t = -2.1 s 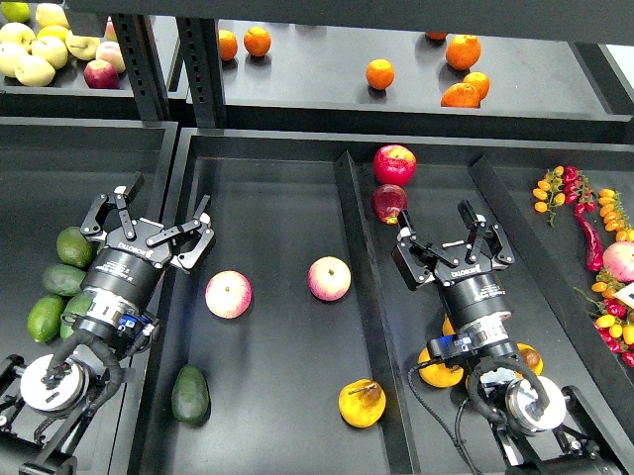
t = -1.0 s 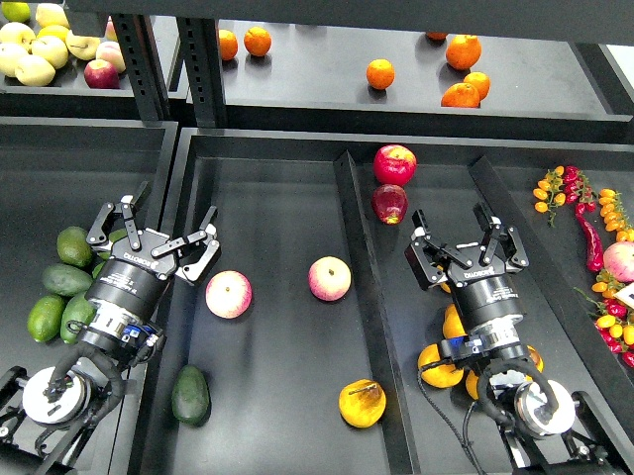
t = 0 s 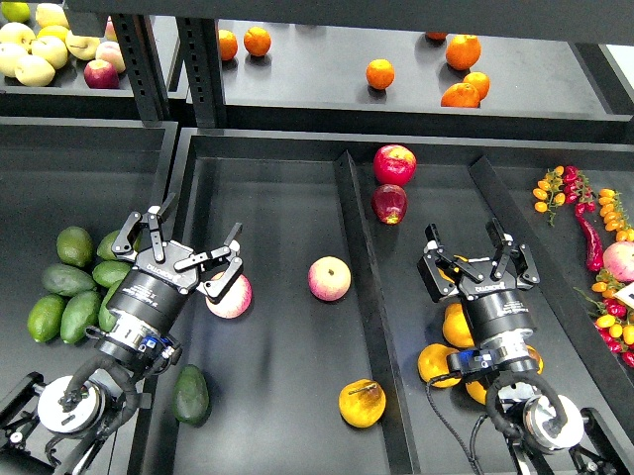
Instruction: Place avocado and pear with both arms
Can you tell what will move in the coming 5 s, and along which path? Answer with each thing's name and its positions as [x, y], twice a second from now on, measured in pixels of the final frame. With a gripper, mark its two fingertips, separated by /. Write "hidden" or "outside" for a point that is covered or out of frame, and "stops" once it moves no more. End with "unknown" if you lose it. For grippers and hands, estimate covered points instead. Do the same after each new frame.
robot's left gripper: [206, 199]/[262, 235] [305, 207]/[320, 274] [352, 256]/[310, 304] [328, 397]/[268, 405] [271, 399]/[215, 390] [237, 394]/[182, 380] [223, 393]/[168, 382] [212, 384]/[157, 378] [207, 388]/[153, 383] [211, 385]/[157, 381] [213, 403]/[161, 401]
robot's right gripper: [485, 233]/[431, 236] [517, 231]/[463, 229] [521, 223]/[466, 221] [524, 208]/[469, 206] [521, 197]/[466, 195] [517, 194]/[463, 192] [518, 193]/[464, 192] [524, 190]/[468, 188] stops

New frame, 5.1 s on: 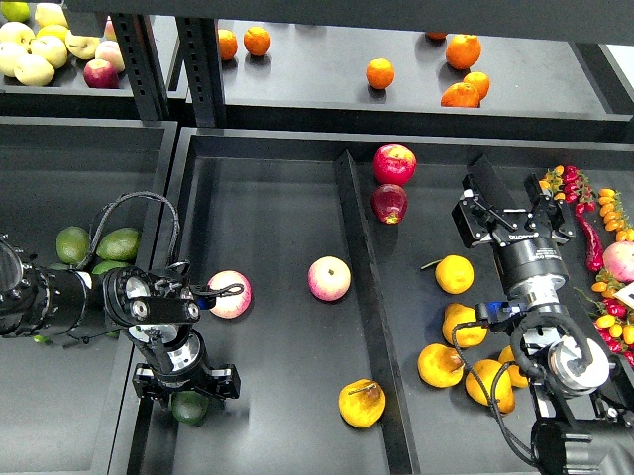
dark green avocado: [190, 395] [190, 397] [196, 401] [230, 350] [179, 317] [106, 298] [85, 322] [67, 346] [55, 360] stops
robot's left gripper: [213, 404]/[161, 402] [206, 398]/[165, 397] [200, 396]/[183, 397] [224, 363]/[209, 364] [214, 306]/[199, 308] [103, 299]/[86, 304] [95, 332]/[71, 338] [99, 324]/[54, 335] [134, 291]/[80, 310] [214, 218]/[195, 269] [218, 183]/[256, 236]
robot's right gripper: [524, 189]/[469, 187] [523, 189]/[467, 187] [522, 190]/[466, 188] [523, 189]/[467, 187] [523, 189]/[467, 187] [521, 190]/[466, 189] [521, 192]/[466, 190] [523, 192]/[467, 190] [521, 198]/[466, 196] [495, 215]/[441, 217] [471, 219]/[418, 228]

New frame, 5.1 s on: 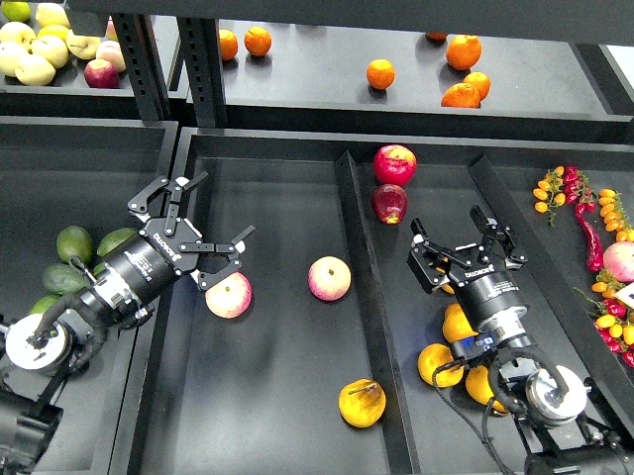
yellow pear with brown stem: [362, 403] [362, 403] [362, 403] [362, 403] [362, 403] [362, 403] [362, 404] [361, 402] [359, 396] [387, 378] [419, 370]
robot's left gripper: [202, 182]/[246, 229] [180, 231]/[227, 275] [207, 260]/[251, 308] [218, 265]/[260, 315] [219, 265]/[262, 315] [221, 267]/[264, 317] [220, 270]/[263, 321] [220, 272]/[263, 323] [220, 273]/[263, 324] [221, 274]/[263, 324] [224, 276]/[266, 327]
robot's right gripper: [473, 222]/[420, 233] [454, 236]/[413, 277] [422, 287]/[413, 347] [422, 348]/[429, 405] [396, 364]/[401, 419] [384, 374]/[388, 422] [375, 381]/[377, 422] [374, 388]/[374, 406] [372, 389]/[372, 400] [364, 316]/[362, 327] [434, 362]/[432, 373]

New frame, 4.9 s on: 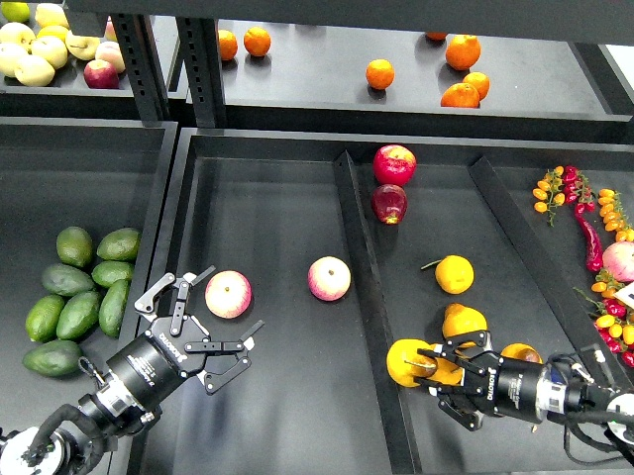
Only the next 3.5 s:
yellow pear with brown stem: [411, 363] [439, 390] [456, 409] stops
robot's right gripper: [424, 350]/[422, 361] [463, 387]/[461, 399] [474, 401]/[471, 420] [485, 379]/[475, 431] [505, 285]/[489, 339] [444, 173]/[408, 218] [411, 208]/[368, 237] [425, 235]/[380, 263]

